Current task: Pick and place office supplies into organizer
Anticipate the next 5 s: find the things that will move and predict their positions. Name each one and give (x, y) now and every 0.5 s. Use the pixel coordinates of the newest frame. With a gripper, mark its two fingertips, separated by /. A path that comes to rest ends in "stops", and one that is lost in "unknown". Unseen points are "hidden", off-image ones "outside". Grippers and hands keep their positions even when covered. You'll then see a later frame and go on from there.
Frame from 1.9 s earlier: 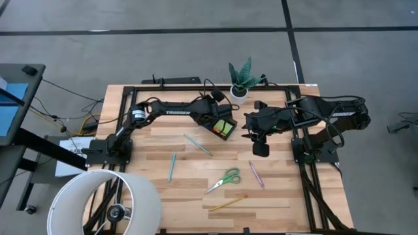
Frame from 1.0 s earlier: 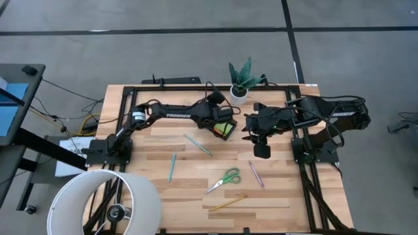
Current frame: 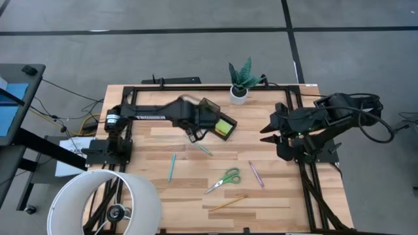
robot's left gripper: (184, 116)/(189, 124) (170, 144)/(176, 151) (170, 147)/(177, 152) (193, 142)/(200, 145) (187, 142)/(193, 146) (186, 135)/(191, 137) (182, 152)/(185, 154) (177, 150)/(182, 153) (174, 151)/(178, 152) (174, 152)/(178, 154) (172, 154)/(175, 155)
robot's right gripper: (261, 140)/(261, 134) (261, 140)/(261, 133) (257, 144)/(256, 137) (250, 142)/(250, 135) (246, 145)/(246, 138) stops

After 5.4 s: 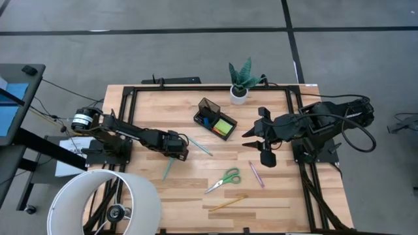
teal pen: (168, 167) (189, 154) hidden hidden hidden hidden hidden (214, 112) stops
robot's left gripper: (176, 153)/(177, 153) (205, 116)/(205, 116) (213, 77)/(213, 77) (219, 89)/(219, 89) (221, 97)/(222, 98) (226, 104)/(229, 109) (229, 103)/(231, 110) (217, 89)/(220, 96) (208, 78)/(212, 84) stops
robot's right gripper: (243, 144)/(243, 137) (244, 145)/(244, 137) (246, 147)/(245, 140) (247, 147)/(246, 140) (248, 149)/(247, 142) (250, 154)/(249, 146) (271, 153)/(273, 148) (273, 161)/(274, 158) (257, 174)/(259, 171) (255, 175)/(257, 172) (258, 172)/(260, 170)

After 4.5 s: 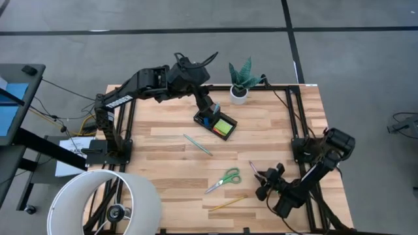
purple pen: (257, 174) (257, 174) (255, 173) (252, 176) (249, 179) (247, 179) (247, 178) (246, 174) (248, 156) (240, 118) (225, 107)
green-handled scissors: (225, 180) (225, 180) (225, 180) (225, 180) (223, 182) (214, 190) stops
robot's left gripper: (208, 78)/(212, 84) (208, 77)/(212, 84) (206, 79)/(211, 85) (205, 80)/(210, 86) (205, 81)/(210, 87) (206, 81)/(210, 87) (206, 82)/(210, 88) (206, 83)/(211, 89) (204, 78)/(208, 84) (197, 69)/(201, 76) (189, 63)/(193, 70)
robot's right gripper: (255, 175)/(257, 172) (258, 172)/(260, 170) (257, 179)/(259, 176) (258, 179)/(260, 176) (252, 180)/(253, 179) (251, 183)/(252, 179) (249, 180)/(251, 176) (248, 175)/(249, 174) (249, 157)/(250, 156) (242, 119)/(243, 119) (222, 110)/(222, 110)

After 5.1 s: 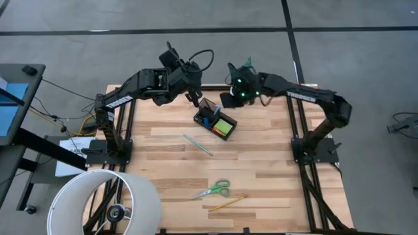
purple pen: (222, 106) hidden hidden hidden (209, 112) stops
robot's left gripper: (189, 63)/(193, 70) (189, 64)/(193, 70) (191, 67)/(195, 74) (191, 68)/(195, 75) (188, 85)/(191, 92) (186, 87)/(190, 93) (184, 81)/(187, 88) (184, 82)/(187, 88) (183, 79)/(186, 85) stops
robot's right gripper: (224, 107)/(225, 107) (216, 107)/(217, 107) (213, 107)/(214, 107) (211, 108)/(215, 107) (217, 113)/(219, 111) (243, 122)/(246, 118) (229, 153)/(231, 149) (214, 159)/(216, 155) (210, 156)/(212, 152) stops

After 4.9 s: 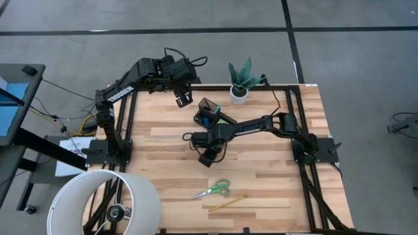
thin mint green pencil: hidden hidden hidden hidden hidden hidden (216, 126) (230, 144) (240, 151) (248, 155) (252, 159)
robot's left gripper: (182, 78)/(186, 85) (182, 78)/(186, 85) (182, 78)/(186, 85) (183, 80)/(186, 86) (183, 80)/(186, 87) (182, 78)/(185, 85) (175, 65)/(178, 72) (201, 94)/(203, 100) (218, 128)/(220, 133) (237, 140)/(240, 145) (247, 156)/(250, 161)
robot's right gripper: (212, 156)/(214, 152) (214, 159)/(216, 155) (212, 157)/(214, 154) (211, 156)/(212, 154) (211, 157)/(211, 157) (217, 156)/(217, 155) (232, 138)/(232, 138) (232, 117)/(232, 117) (256, 103)/(256, 103) (285, 82)/(285, 82) (279, 114)/(279, 114)

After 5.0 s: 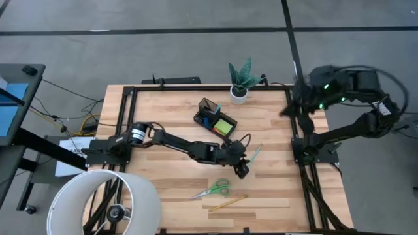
thin mint green pencil: (252, 159) (254, 160) (255, 160) (255, 160) (255, 160) (255, 160) (255, 160) (255, 160) (255, 160) (275, 172) (285, 178)
robot's left gripper: (247, 156)/(250, 161) (235, 151)/(237, 157) (216, 142)/(220, 148) (213, 140)/(217, 145) (214, 141)/(219, 146) (215, 141)/(218, 146) (214, 141)/(217, 147) (214, 140)/(217, 145) (214, 136)/(217, 142) (212, 136)/(215, 142) (212, 145)/(214, 151)
robot's right gripper: (279, 114)/(279, 114) (283, 154)/(283, 154) (281, 169)/(278, 166) (275, 162)/(273, 159) (264, 154)/(262, 151) (255, 153)/(254, 151) (253, 157)/(253, 155) (252, 163)/(251, 161) (251, 164)/(250, 163) (244, 162)/(243, 161) (237, 149)/(237, 148)

